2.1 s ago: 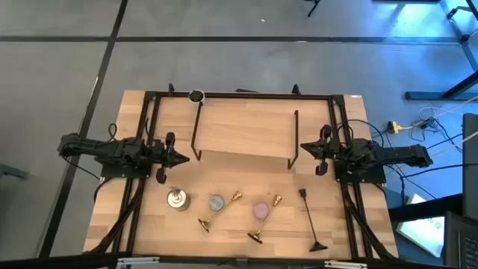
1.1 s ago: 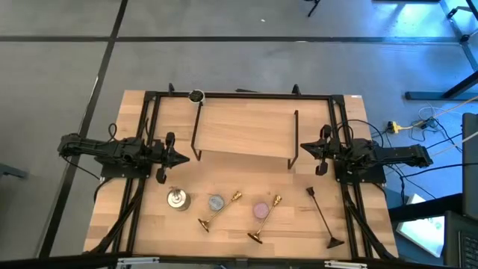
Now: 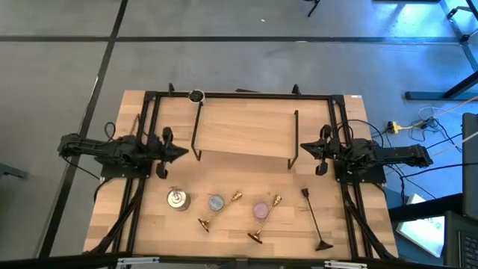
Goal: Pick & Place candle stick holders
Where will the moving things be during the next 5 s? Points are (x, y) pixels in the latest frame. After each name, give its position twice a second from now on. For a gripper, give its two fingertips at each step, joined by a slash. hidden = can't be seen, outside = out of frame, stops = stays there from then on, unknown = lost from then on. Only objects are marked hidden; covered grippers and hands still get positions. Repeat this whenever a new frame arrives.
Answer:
gray candle: (217, 203) (217, 203) (217, 203) (217, 203) (217, 203) (217, 203) hidden hidden (214, 203) (205, 202) (201, 199)
robot's left gripper: (188, 151)/(188, 151) (178, 147)/(178, 147) (213, 161)/(213, 161) (208, 201)/(208, 201) (228, 174)/(228, 174) (223, 201)/(223, 206) (226, 201)/(227, 206) (225, 204)/(225, 210) (225, 202)/(226, 207) (223, 207)/(223, 212) (221, 211)/(221, 211)
robot's right gripper: (301, 145)/(301, 145) (301, 145)/(301, 145) (301, 145)/(301, 145) (319, 132)/(319, 131) (345, 130)/(345, 129) (297, 146)/(294, 134) (282, 146)/(285, 134) (282, 146)/(285, 134) (280, 150)/(284, 139) stops

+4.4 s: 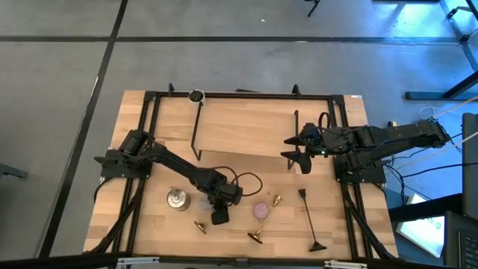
gold candlestick holder: (214, 214) (209, 210) (229, 201) (214, 134) (214, 120) (214, 106) stops
black candlestick holder: (310, 223) (315, 222) (321, 220) (322, 220) (317, 221) (312, 222) (310, 223) (313, 222) (318, 221) stops
robot's left gripper: (223, 206)/(223, 211) (221, 210)/(222, 211) (243, 199)/(243, 199) (221, 127)/(221, 128) (215, 97)/(215, 97) (217, 95)/(217, 95) (215, 92)/(216, 93) (214, 93)/(216, 94) (211, 93)/(216, 98) (202, 99)/(208, 106) (211, 150)/(211, 153)
robot's right gripper: (281, 154)/(284, 143) (281, 154)/(284, 142) (281, 154)/(284, 142) (281, 154)/(284, 142) (280, 156)/(281, 142) (280, 157)/(281, 143) (280, 157)/(281, 143) (281, 161)/(281, 146) (281, 161)/(281, 146) (281, 164)/(281, 150) (278, 188)/(277, 178)

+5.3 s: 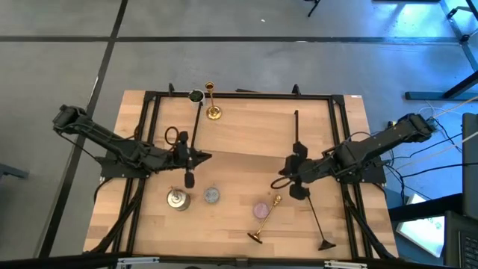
gold candlestick holder: (265, 220) (265, 220) (265, 220) (265, 220) (265, 220) (265, 220) (265, 220) (265, 220) (265, 220) (270, 223) (272, 195)
robot's left gripper: (212, 156)/(212, 156) (213, 156)/(213, 156) (213, 156)/(213, 156) (213, 168)/(213, 168) (211, 182)/(211, 182) (207, 191)/(207, 191) (203, 203)/(202, 203) (202, 204)/(202, 204) (195, 211)/(195, 211) stops
robot's right gripper: (280, 174)/(280, 173) (289, 164)/(289, 164) (290, 156)/(290, 156) (276, 178)/(276, 177) (282, 215)/(282, 213) (269, 222)/(276, 221) (265, 224)/(274, 226) (265, 217)/(273, 219) (265, 211)/(272, 214) (267, 217)/(267, 217) (261, 187)/(261, 187)

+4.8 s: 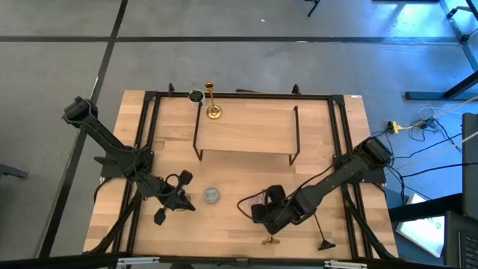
gold candlestick holder: (270, 218) (276, 159) (300, 117) (289, 123) (279, 128) (265, 129) (259, 123) (274, 110) (279, 102) (281, 95) (281, 97)
robot's left gripper: (195, 210)/(195, 210) (198, 201)/(198, 201) (210, 172)/(210, 172) (211, 163)/(211, 164) (204, 159)/(204, 159) (215, 153)/(215, 153) (215, 154)/(215, 154) (216, 155)/(216, 155) (219, 153)/(219, 153) stops
robot's right gripper: (264, 210)/(265, 210) (273, 149)/(274, 148) (300, 109)/(301, 109) (303, 108)/(304, 108) (273, 124)/(274, 123) (261, 121)/(262, 121) (253, 118)/(253, 117) (272, 102)/(273, 102) (277, 97)/(277, 97) (276, 89)/(277, 89) (276, 92)/(277, 91)

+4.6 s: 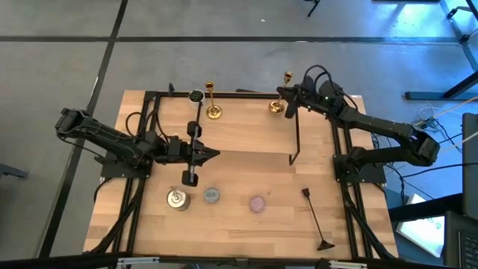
gold candlestick holder: (281, 94) (281, 98) (280, 102) stops
robot's right gripper: (277, 88)/(277, 88) (275, 94)/(275, 93) (274, 97)/(274, 96) (275, 100)/(276, 99) stops

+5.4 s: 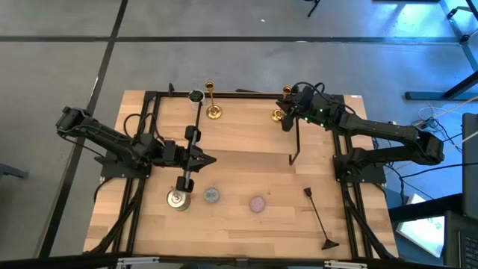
robot's right gripper: (276, 103)/(278, 100) (273, 106)/(278, 98) (277, 105)/(283, 97) (282, 105)/(288, 97) (289, 106)/(296, 98) (291, 110)/(297, 101) (304, 112)/(310, 103) (318, 113)/(323, 105) (322, 131)/(322, 120) (324, 148)/(320, 135) (318, 158)/(311, 147)

